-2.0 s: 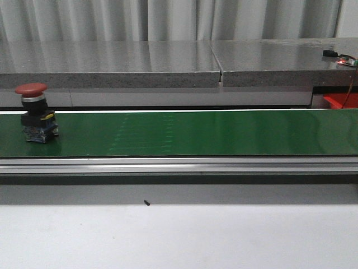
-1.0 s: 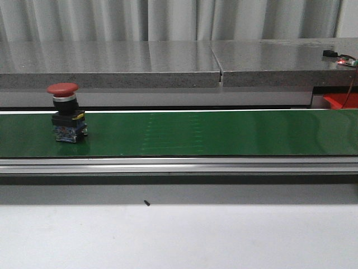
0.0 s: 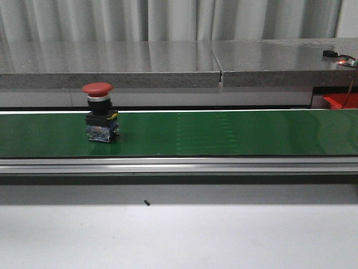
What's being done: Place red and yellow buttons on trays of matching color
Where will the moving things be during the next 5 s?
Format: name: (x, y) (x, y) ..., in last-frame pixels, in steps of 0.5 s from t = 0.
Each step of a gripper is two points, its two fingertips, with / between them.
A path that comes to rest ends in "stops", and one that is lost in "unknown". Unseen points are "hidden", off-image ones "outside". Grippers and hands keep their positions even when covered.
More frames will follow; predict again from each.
red mushroom push button: (101, 112) (117, 112) (136, 112) (153, 112) (170, 112) (186, 112) (201, 111) (219, 111) (238, 111) (255, 110) (311, 64)
yellow mushroom push button: hidden hidden hidden (5, 114) (14, 114) (29, 114) (44, 113) (61, 113) (79, 113) (98, 113) (116, 112)
robot's right gripper: outside outside outside outside outside outside outside (344, 41)/outside (264, 57)/(297, 55) (250, 101)/(277, 97) (288, 65)/(308, 62)

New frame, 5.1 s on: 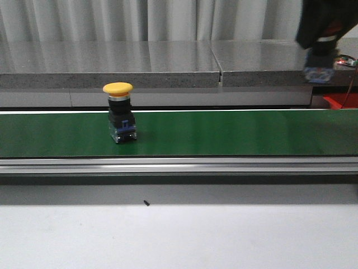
yellow mushroom push button: (120, 112) (139, 112) (155, 112) (172, 112) (190, 111) (208, 111) (228, 111) (247, 111) (267, 111) (286, 110) (305, 110)
robot's right gripper: (321, 45)/(342, 42) outside outside outside outside outside outside outside outside outside (319, 105)/(351, 106)

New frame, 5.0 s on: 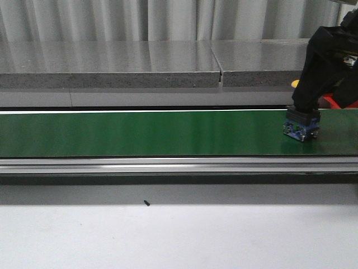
yellow mushroom push button: (305, 110) (313, 105) (324, 93) hidden hidden hidden hidden hidden hidden hidden hidden
robot's right gripper: (319, 105)/(351, 106) (315, 107)/(333, 108) (334, 80)/(353, 82) outside outside stops

